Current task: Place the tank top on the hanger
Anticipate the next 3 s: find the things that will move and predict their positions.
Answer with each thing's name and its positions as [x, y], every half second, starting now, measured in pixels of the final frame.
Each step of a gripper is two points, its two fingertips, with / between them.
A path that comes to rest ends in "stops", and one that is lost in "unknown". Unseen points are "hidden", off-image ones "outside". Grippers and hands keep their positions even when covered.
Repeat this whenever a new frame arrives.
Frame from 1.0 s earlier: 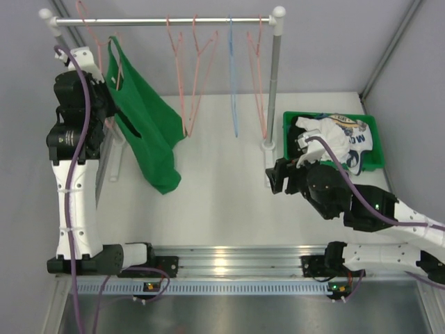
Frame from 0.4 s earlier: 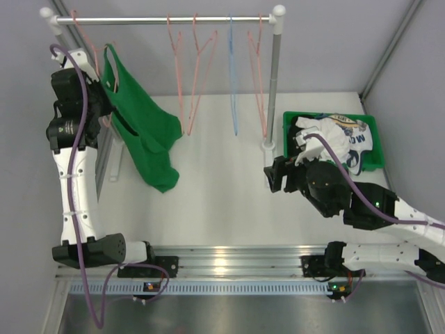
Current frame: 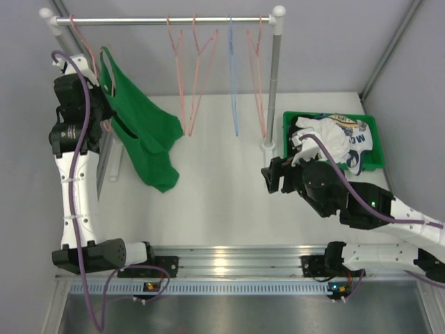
green tank top: [143, 127] [140, 128] [137, 128] [135, 127] stops
robot's left gripper: [104, 104]/[105, 103] [99, 106]/[101, 106] [91, 108]/[98, 105] [84, 110]/[98, 105] [74, 113]/[92, 106] [77, 103]/[96, 96] [147, 149]/[157, 147]
robot's right gripper: [263, 168]/[285, 160] [261, 170]/[283, 162] [259, 171]/[281, 163] [258, 172]/[279, 163] [256, 173]/[277, 164] [259, 173]/[281, 164] [269, 179]/[291, 170]

